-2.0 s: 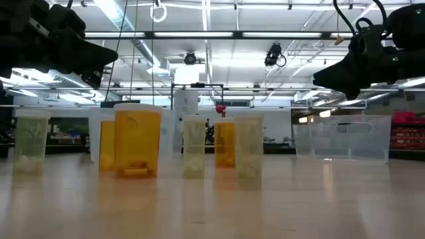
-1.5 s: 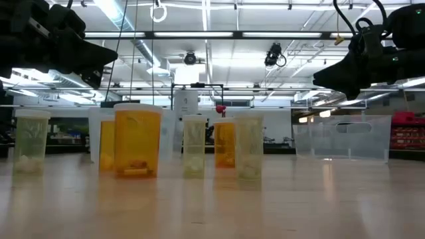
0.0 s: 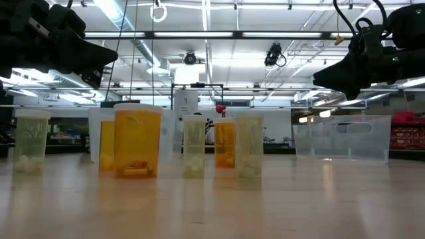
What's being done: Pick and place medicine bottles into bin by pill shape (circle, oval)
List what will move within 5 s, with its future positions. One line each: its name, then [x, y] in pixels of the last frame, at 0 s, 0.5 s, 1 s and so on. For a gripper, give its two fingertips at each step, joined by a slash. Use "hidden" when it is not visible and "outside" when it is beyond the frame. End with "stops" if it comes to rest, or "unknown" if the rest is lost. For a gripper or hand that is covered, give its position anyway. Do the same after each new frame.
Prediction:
robot's right gripper: [313, 77]/[313, 83] [313, 77]/[313, 83] [313, 77]/[313, 83] [313, 77]/[313, 83] [313, 77]/[313, 83] [313, 77]/[313, 83] [313, 77]/[313, 83] [313, 73]/[312, 82] [311, 78]/[312, 87] [285, 88]/[287, 93] [255, 92]/[255, 97]

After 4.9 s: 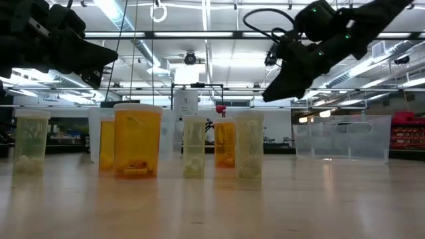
amber pill bottle with white cap: [228, 143] [228, 143] [228, 143] [230, 143] [233, 143] [234, 143] [234, 143] [236, 121] [249, 91] [280, 96] [308, 114]
robot's right gripper: [261, 96]/[262, 100] [234, 85]/[231, 91] [224, 94]/[218, 103] [217, 110]/[209, 117] [227, 123]/[218, 126] [234, 134]/[223, 135] [235, 136]/[224, 135] [235, 123]/[227, 123] [246, 79]/[240, 84] [279, 92]/[276, 94] [304, 112]/[305, 112]

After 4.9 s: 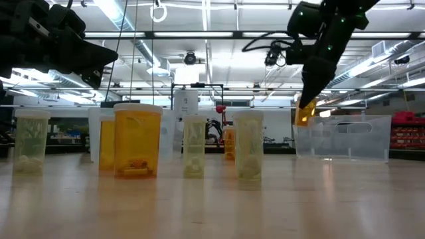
amber pill bottle with white cap: [305, 110] [318, 131] [324, 140] [324, 142] [325, 143] [331, 143] [335, 143] stops
robot's right gripper: [301, 108]/[302, 109] [313, 129]/[317, 128] [315, 139]/[320, 138] [321, 137]/[327, 136] [308, 125]/[314, 122] [318, 130]/[322, 125] [316, 124]/[321, 119] [287, 128]/[292, 125] [241, 113]/[243, 111] [225, 114]/[224, 114] [225, 125]/[219, 123]

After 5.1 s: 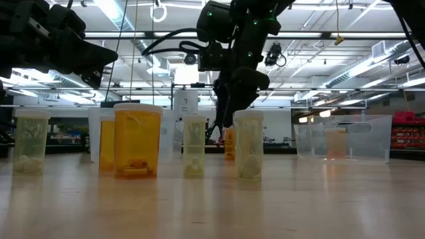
amber pill bottle with white cap: [234, 143] [234, 143] [235, 143] [236, 143] [236, 143] [237, 143] [237, 143] [239, 143] [245, 142] hidden [266, 83]
robot's right gripper: [226, 125]/[218, 123] [230, 128]/[221, 126] [233, 134]/[224, 132] [234, 134]/[226, 133] [237, 119]/[230, 119] [231, 121]/[222, 123] [240, 141]/[230, 138] [236, 141]/[229, 139] [242, 137]/[236, 136] [249, 115]/[245, 115] [262, 80]/[259, 82]

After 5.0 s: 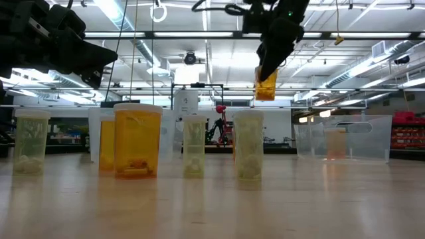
amber pill bottle with white cap: [266, 83] [297, 82] [309, 102] [320, 122] [330, 138] [331, 138] [331, 139] stops
robot's right gripper: [262, 80]/[259, 82] [293, 80]/[291, 82] [313, 119]/[313, 118] [318, 134]/[318, 135] [324, 132]/[319, 134] [325, 133]/[320, 134] [325, 133]/[319, 134] [322, 123]/[318, 126] [306, 102]/[304, 107] [272, 110]/[271, 112] [262, 135]/[260, 135]

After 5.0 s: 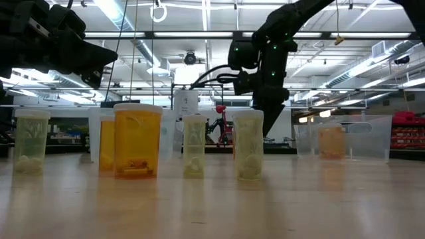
amber pill bottle with white cap: [242, 143] [242, 143] [242, 143] [242, 143] hidden hidden hidden [289, 96] [314, 111] [316, 127] [319, 135]
robot's right gripper: [262, 135]/[260, 135] [248, 143]/[245, 142] [240, 146]/[238, 146] [236, 148]/[235, 148] [241, 143]/[240, 143] [243, 114]/[243, 116] [265, 96]/[265, 99] [290, 90]/[289, 94] [317, 116]/[316, 117] [311, 132]/[312, 133] [312, 138]/[313, 138]

